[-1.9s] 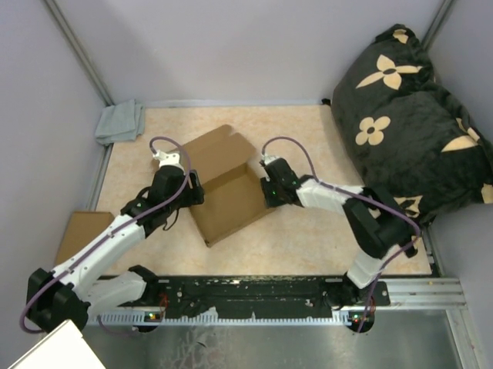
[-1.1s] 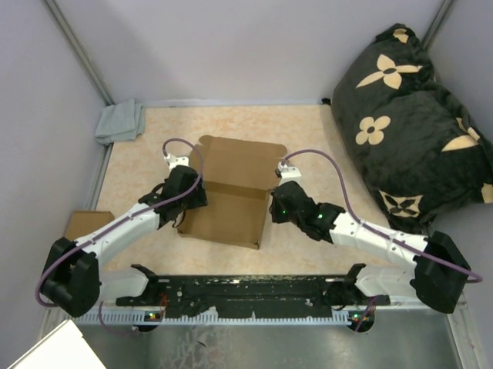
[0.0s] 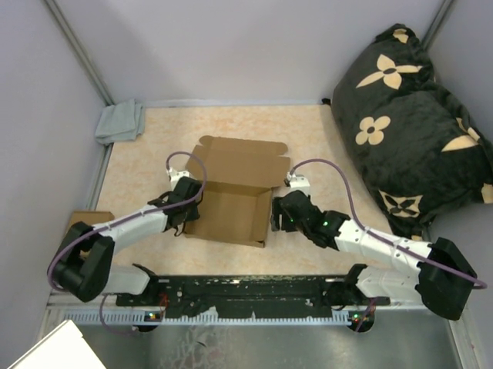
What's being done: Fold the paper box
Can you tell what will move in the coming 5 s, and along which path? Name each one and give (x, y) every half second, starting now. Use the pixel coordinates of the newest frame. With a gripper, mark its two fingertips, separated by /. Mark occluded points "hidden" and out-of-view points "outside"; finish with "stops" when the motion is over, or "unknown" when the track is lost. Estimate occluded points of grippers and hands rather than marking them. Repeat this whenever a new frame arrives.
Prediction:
robot's left gripper: (188, 212)/(193, 211) (198, 210)/(198, 210) (199, 216)/(199, 216) (200, 218)/(200, 218) (199, 215)/(199, 215) (199, 214)/(199, 214) (197, 214)/(208, 214) (177, 194)/(194, 190) (179, 180)/(191, 173) (190, 159)/(199, 155) (199, 159)/(203, 157)
robot's right gripper: (272, 219)/(290, 217) (261, 206)/(278, 204) (269, 203)/(280, 202) (274, 210)/(275, 209) (276, 212)/(279, 211) (278, 211)/(279, 211) (275, 211)/(291, 207) (287, 176)/(309, 179) (280, 169)/(302, 173) (277, 162)/(292, 165) (275, 161)/(287, 163)

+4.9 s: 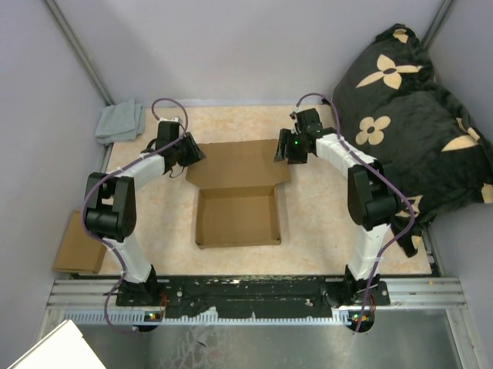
brown cardboard box: (239, 192) (239, 192) (239, 192) (239, 192) (238, 193) (236, 192) (236, 187) (236, 183) (238, 180) (249, 172) (250, 169)
robot's left gripper: (198, 159)/(203, 156) (189, 162)/(200, 157) (184, 158)/(192, 154) (194, 162)/(198, 160) (200, 162)/(200, 162) (197, 156)/(197, 156) (195, 154)/(195, 154) (194, 149)/(194, 149) (196, 148)/(196, 148) (189, 140)/(196, 142) (195, 135)/(204, 136)
robot's right gripper: (275, 161)/(287, 162) (276, 162)/(288, 164) (277, 162)/(289, 164) (277, 163)/(289, 164) (278, 160)/(291, 161) (284, 157)/(300, 158) (285, 160)/(301, 159) (279, 158)/(287, 157) (287, 155)/(287, 155) (296, 147)/(296, 147) (297, 149)/(297, 149)

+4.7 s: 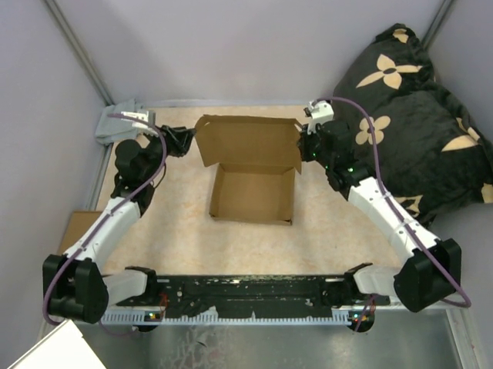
robot's left gripper: (186, 128)/(195, 129) (195, 137)/(206, 138) (187, 135)/(201, 136) (198, 139)/(205, 140) (203, 142)/(204, 143) (202, 144)/(202, 144) (202, 152)/(202, 152) stops
robot's right gripper: (299, 141)/(299, 141) (295, 149)/(295, 149) (295, 150)/(295, 150) (295, 151)/(295, 151) (291, 147)/(294, 146) (291, 172)/(302, 171) (280, 198)/(289, 198) (282, 197)/(289, 196) (288, 197)/(291, 196) (288, 194)/(295, 192) (289, 180)/(302, 179)

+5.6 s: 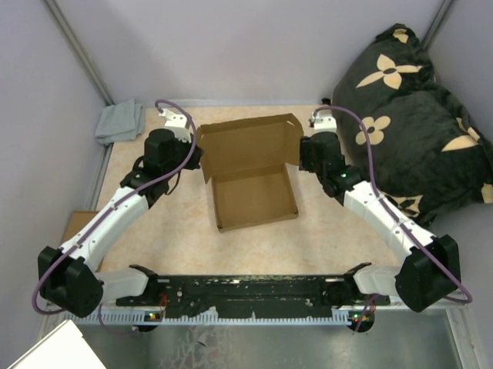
brown cardboard box: (251, 171) (250, 171) (251, 168) (251, 167) (252, 161) (250, 168) (249, 179) (249, 190) (250, 194) (250, 198) (250, 198)
robot's left gripper: (202, 151)/(202, 151) (202, 150)/(202, 150) (204, 148)/(204, 148) (206, 147)/(206, 147) (210, 133)/(210, 133) (208, 144)/(208, 144) (208, 157)/(208, 157) (210, 175)/(210, 175) (198, 200)/(203, 200) (181, 201)/(188, 199) (199, 181)/(206, 181)
robot's right gripper: (305, 156)/(319, 154) (291, 143)/(305, 141) (288, 144)/(293, 143) (289, 142)/(290, 142) (293, 138)/(294, 138) (288, 156)/(289, 156) (288, 167)/(288, 167) (285, 181)/(290, 180) (292, 211)/(308, 209) (309, 208)/(325, 210) (286, 190)/(302, 191)

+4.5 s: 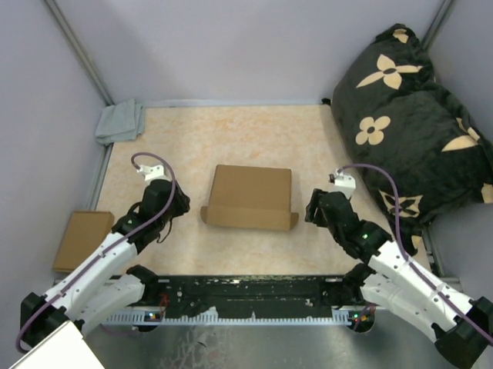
brown cardboard box: (250, 198) (250, 198) (248, 189) (247, 177) stops
robot's left gripper: (180, 200)/(187, 198) (200, 182)/(207, 181) (211, 184)/(217, 184) (212, 174)/(218, 174) (204, 165)/(217, 163) (200, 192)/(212, 189) (205, 196)/(219, 194) (209, 199)/(223, 198) stops
robot's right gripper: (309, 206)/(325, 208) (285, 191)/(301, 191) (275, 190)/(290, 190) (273, 172)/(288, 172) (278, 162)/(295, 163) (283, 192)/(303, 192) (280, 196)/(303, 196) (271, 198)/(294, 196) stops

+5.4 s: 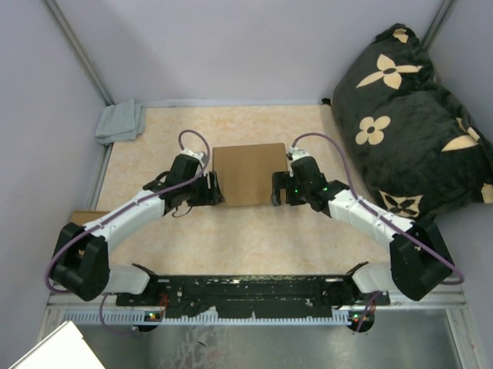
robot's right gripper: (272, 198)/(296, 196) (269, 193)/(293, 190) (266, 194)/(289, 190) (269, 201)/(290, 197) (271, 202)/(291, 199) (275, 201)/(291, 200) (277, 200)/(292, 199) (277, 199)/(291, 199) (275, 197)/(290, 196) (276, 202)/(292, 201) (279, 209)/(293, 209)

